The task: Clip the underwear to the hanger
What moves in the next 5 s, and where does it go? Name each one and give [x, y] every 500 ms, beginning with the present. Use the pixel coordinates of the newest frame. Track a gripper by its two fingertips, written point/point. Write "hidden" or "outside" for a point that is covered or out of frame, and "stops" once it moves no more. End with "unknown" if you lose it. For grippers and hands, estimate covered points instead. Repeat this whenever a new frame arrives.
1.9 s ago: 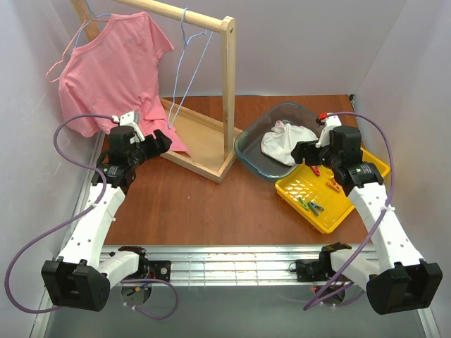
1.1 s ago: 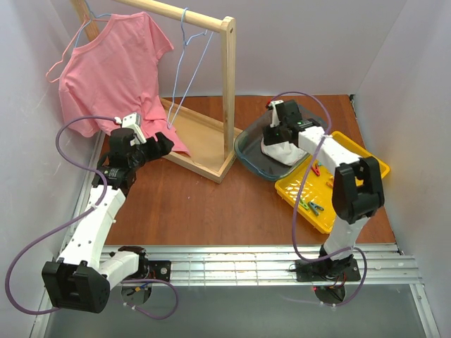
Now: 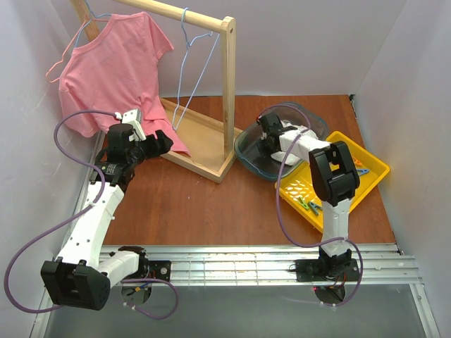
white underwear with pink trim: [288, 144] [273, 142] [237, 165] [237, 220] [240, 239] [244, 235] stops
robot's left gripper: [149, 147]/[171, 141] [147, 151]/[169, 145] [136, 152]/[159, 145] [131, 174]/[153, 166] [154, 199]/[171, 192] [167, 204]/[182, 197] [184, 185]/[199, 181] [214, 218]/[223, 216] [214, 220]/[221, 218] [214, 220]/[221, 218] [221, 218]/[221, 218]
robot's right gripper: [271, 150]/[271, 150] [280, 120]/[280, 120] [235, 153]/[235, 153] [241, 206]/[241, 206] [260, 198]/[262, 198] [230, 189]/[240, 185] [224, 202]/[234, 198] [220, 218]/[226, 215] [219, 230]/[222, 228] [221, 229]/[224, 228] [224, 231]/[224, 231]

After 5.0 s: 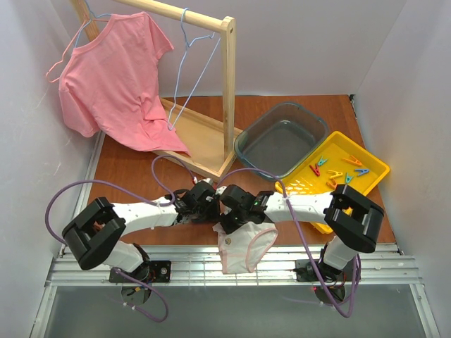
robot's left gripper: [220, 218]/[220, 218] [219, 200]/[219, 200] [221, 200]/[225, 199] [220, 198]/[224, 197] [218, 201]/[220, 201] [217, 199]/[218, 198] [217, 201]/[218, 201] [221, 200]/[221, 200] [215, 194]/[215, 194] [221, 204]/[227, 202] [220, 204]/[225, 202]
robot's right gripper: [224, 231]/[224, 231] [230, 220]/[230, 220] [233, 220]/[234, 219] [226, 224]/[226, 224] [231, 221]/[231, 221] [231, 220]/[231, 220] [232, 220]/[232, 220] [233, 220]/[233, 220] [237, 224]/[237, 224] stops

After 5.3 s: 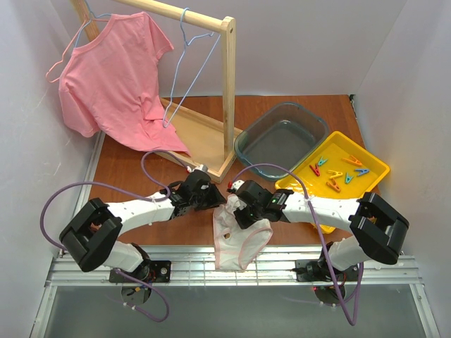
white underwear with pink trim: [241, 232] [241, 232] [242, 232] [242, 232] [242, 232] [242, 232] [242, 232] [242, 230] [243, 226] [245, 220] [247, 215]
robot's left gripper: [222, 202]/[227, 200] [226, 202]/[227, 202] [227, 201]/[227, 201] [216, 189]/[216, 189] [227, 197]/[230, 196] [224, 201]/[226, 200] [225, 206]/[227, 205] [223, 206]/[223, 206] [220, 198]/[220, 198] [209, 194]/[209, 194] [219, 184]/[221, 183]
robot's right gripper: [239, 223]/[239, 223] [242, 223]/[242, 223] [245, 221]/[245, 221] [245, 222]/[245, 222] [245, 222]/[245, 222] [245, 222]/[245, 222] [244, 222]/[244, 222] [244, 222]/[247, 221] [248, 214]/[248, 214] [251, 216]/[251, 216] [259, 207]/[259, 207]

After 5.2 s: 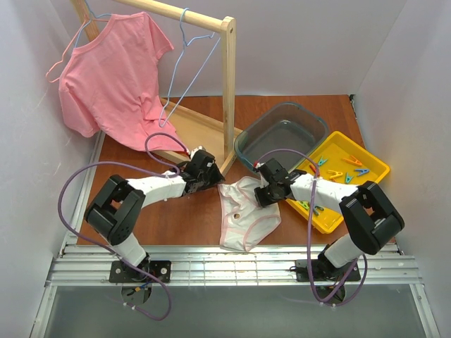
white underwear with pink trim: [248, 213] [248, 213] [248, 213] [248, 213] [248, 213] [248, 213] [248, 213] [248, 213] [241, 213] [233, 214] [225, 214]
light blue wire hanger: [187, 69] [187, 69] [190, 70] [190, 71] [187, 70] [186, 69] [182, 58] [168, 60] [167, 103] [167, 147] [166, 190]
robot's left gripper: [216, 182]/[224, 178] [180, 183]/[200, 172] [136, 156]/[160, 142] [143, 71]/[172, 63] [158, 63]/[184, 59] [170, 72]/[183, 70] [179, 59]/[179, 59] [168, 60]/[168, 60] [138, 116]/[138, 116] [154, 172]/[154, 172] [163, 190]/[163, 190]
robot's right gripper: [262, 203]/[262, 203] [252, 198]/[264, 193] [250, 191]/[263, 187] [251, 191]/[263, 188] [252, 193]/[264, 189] [252, 195]/[263, 191] [250, 194]/[262, 191] [249, 195]/[260, 192] [239, 207]/[248, 203] [230, 216]/[238, 211] [212, 217]/[220, 212]

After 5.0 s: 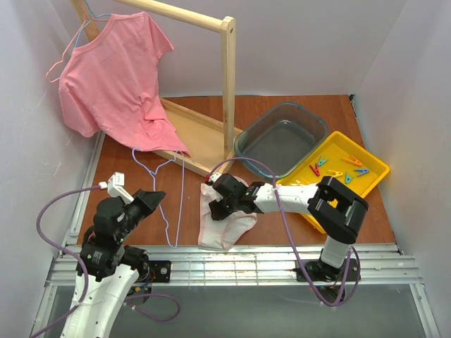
white underwear with pink trim: [225, 214] [227, 215] [228, 215] [230, 214] [238, 209] stops
light blue wire hanger: [166, 190] [177, 193] [185, 192] [201, 192] [204, 188] [208, 193] [204, 202] [202, 207] stops
robot's left gripper: [165, 191]/[165, 191] [174, 196]/[174, 196] [179, 194]/[179, 194] [197, 199]/[197, 199] [199, 195]/[199, 195] [204, 207]/[204, 207] [192, 215]/[205, 208] [184, 200]/[204, 189] [187, 183]/[209, 174] [195, 181]/[218, 175] [198, 181]/[221, 176]
robot's right gripper: [212, 217]/[220, 212] [216, 218]/[226, 213] [215, 214]/[225, 209] [222, 210]/[230, 207] [232, 204]/[240, 202] [231, 204]/[240, 202] [230, 204]/[240, 202] [230, 200]/[243, 197] [259, 164]/[275, 163] [308, 172]/[323, 174] [311, 174]/[324, 175]

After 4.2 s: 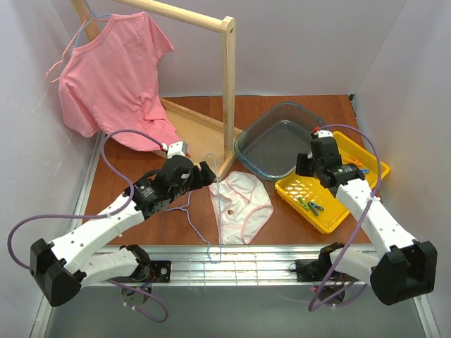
robot's left gripper: [192, 181]/[215, 174] [196, 180]/[219, 175] [198, 181]/[221, 176] [198, 180]/[221, 176] [198, 180]/[221, 175] [207, 172]/[230, 173] [235, 182]/[248, 190] [242, 189]/[250, 196] [244, 192]/[248, 197] [242, 196]/[246, 199] [242, 198]/[244, 200]
robot's right gripper: [297, 166]/[313, 168] [312, 173]/[327, 175] [311, 174]/[322, 175] [315, 169]/[320, 169] [320, 173]/[320, 173] [309, 167]/[309, 167] [260, 186]/[260, 186] [243, 201]/[243, 201] [237, 201]/[237, 201] stops

